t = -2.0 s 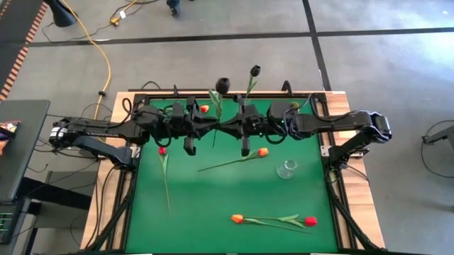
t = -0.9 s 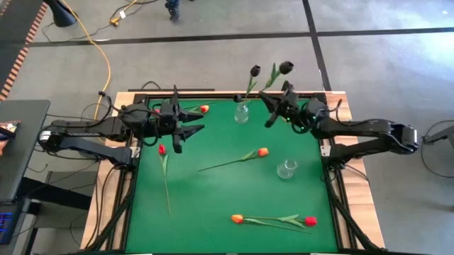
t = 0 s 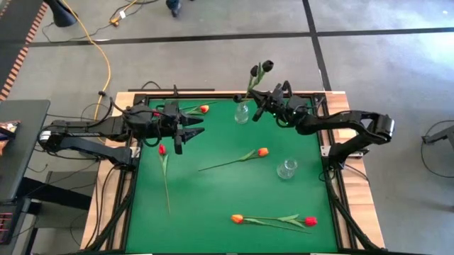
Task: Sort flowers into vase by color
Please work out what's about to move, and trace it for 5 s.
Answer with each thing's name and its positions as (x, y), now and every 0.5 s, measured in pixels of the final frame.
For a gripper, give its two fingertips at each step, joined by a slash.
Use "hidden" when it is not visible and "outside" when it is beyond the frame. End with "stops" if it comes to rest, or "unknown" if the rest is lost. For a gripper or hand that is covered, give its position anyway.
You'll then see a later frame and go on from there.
black tulip: (257, 81) (253, 83) (252, 89) (252, 96) (251, 100) stops
orange tulip: (239, 159) (239, 159) (239, 159) (239, 159) (239, 159) (239, 159) (239, 159) (239, 159) (240, 159) (243, 149) (243, 118)
robot's left gripper: (203, 121)/(205, 128) (203, 121)/(205, 128) (203, 121)/(205, 129) (203, 121)/(204, 129) (202, 123)/(204, 132) (210, 136)/(210, 145) (230, 153)/(230, 160) (233, 158)/(234, 165) (233, 162)/(233, 164) (238, 151)/(238, 151) (233, 123)/(233, 123)
robot's right gripper: (249, 90)/(249, 90) (248, 92)/(248, 92) (244, 98)/(245, 98) (245, 101)/(249, 97) (254, 111)/(259, 103) (258, 138)/(261, 129) (261, 165)/(264, 156) (265, 170)/(268, 161) (266, 167)/(269, 158) (262, 167)/(265, 158) (249, 163)/(250, 153)

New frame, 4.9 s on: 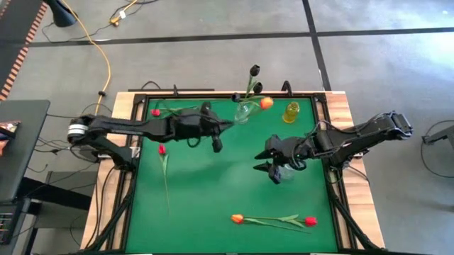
orange tulip: (243, 118) (244, 121) (244, 120) (245, 121) (247, 121) (247, 118) (247, 114) (248, 114) (275, 105) (300, 81) (301, 83)
robot's left gripper: (233, 124)/(233, 124) (232, 131)/(232, 131) (232, 131)/(232, 131) (232, 131)/(232, 131) (236, 130)/(236, 131) (237, 128)/(237, 128) (237, 125)/(237, 125) (237, 122)/(237, 124) (228, 119)/(229, 126) stops
robot's right gripper: (253, 167)/(254, 158) (241, 139)/(242, 128) (238, 134)/(239, 122) (236, 133)/(236, 121) (236, 131)/(236, 120) (236, 126)/(236, 116) (236, 123)/(236, 118) (238, 118)/(238, 117) (268, 111)/(268, 110) (296, 84)/(296, 84) (301, 80)/(302, 80)

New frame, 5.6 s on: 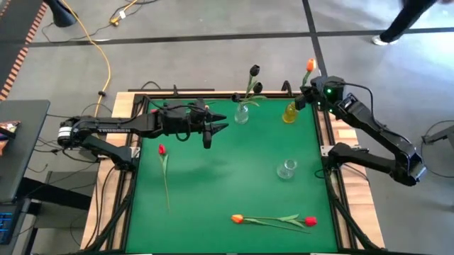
robot's left gripper: (226, 118)/(228, 124) (226, 119)/(228, 125) (224, 131)/(224, 137) (214, 138)/(215, 144) stops
robot's right gripper: (300, 87)/(301, 87) (297, 101)/(305, 98) (289, 121)/(296, 116) (277, 150)/(279, 143) (259, 201)/(259, 190) (269, 238)/(272, 226) (281, 250)/(283, 237) (275, 239)/(276, 225) (274, 235)/(274, 222) (274, 230)/(275, 223) (276, 230)/(276, 230)

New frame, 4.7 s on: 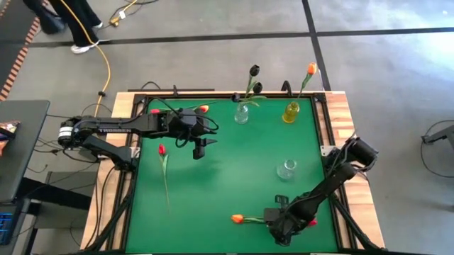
orange tulip: (265, 223) (263, 220) (268, 182) (283, 129) (297, 89) (300, 79) (296, 80) (296, 82) (293, 92) stops
robot's left gripper: (216, 134)/(217, 141) (213, 135)/(214, 142) (215, 134)/(216, 140) (215, 134)/(216, 140) (214, 131)/(216, 137) (214, 129)/(216, 135) (213, 128)/(216, 134) (213, 128)/(216, 134) (211, 130)/(214, 135) (207, 132)/(209, 138) (188, 107)/(191, 111)
robot's right gripper: (275, 227)/(275, 226) (275, 230)/(275, 230) (261, 184)/(261, 184) (284, 124)/(284, 124) (293, 90)/(293, 90) (299, 82)/(299, 82) (294, 84)/(294, 84) (295, 85)/(296, 85) (293, 90)/(296, 89) (284, 102)/(292, 96) (272, 129)/(277, 121)

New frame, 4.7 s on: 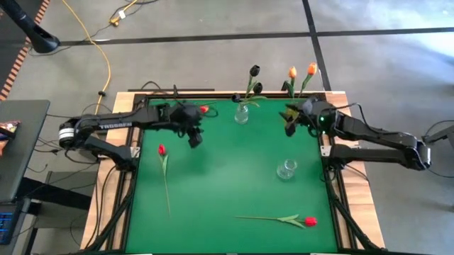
orange tulip: (182, 114) (182, 114) (182, 114) (182, 114) (184, 115) (188, 103) (197, 97) (204, 105) (211, 115) (214, 118) (215, 119)
robot's left gripper: (200, 125)/(203, 131) (182, 102)/(186, 106) (178, 115)/(181, 119) (180, 113)/(182, 117) (182, 118)/(182, 119) (188, 107)/(188, 107) (197, 100)/(197, 100) (207, 115)/(207, 115) (215, 127)/(215, 127) stops
robot's right gripper: (279, 112)/(285, 105) (268, 143)/(272, 134) (259, 159)/(262, 150) (255, 164)/(259, 155) (255, 163)/(258, 155) (251, 162)/(253, 153) (245, 149)/(247, 140) (234, 136)/(237, 124) (213, 138)/(215, 126) (211, 138)/(213, 126) (209, 139)/(211, 129)

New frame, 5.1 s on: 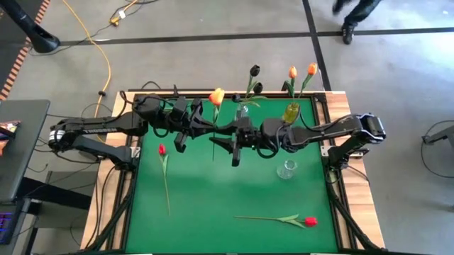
orange tulip: (215, 119) (221, 117) (248, 104) (281, 91) (300, 83) (302, 80) (297, 82) (298, 91) stops
robot's left gripper: (217, 129)/(217, 129) (217, 129)/(217, 130) (218, 130)/(216, 135) (218, 129)/(217, 134) (218, 127)/(217, 132) (218, 126)/(218, 131) (218, 127)/(217, 132) (218, 129)/(217, 134) (217, 135)/(216, 140) (216, 146)/(214, 152) (215, 149)/(213, 155)
robot's right gripper: (210, 138)/(211, 130) (211, 134)/(211, 134) (240, 119)/(240, 118) (283, 96)/(283, 96) (296, 87)/(297, 87) (299, 84)/(300, 83) (295, 87)/(296, 87) (295, 90)/(302, 88) (283, 107)/(290, 101) (271, 134)/(274, 126) (247, 169)/(248, 160)

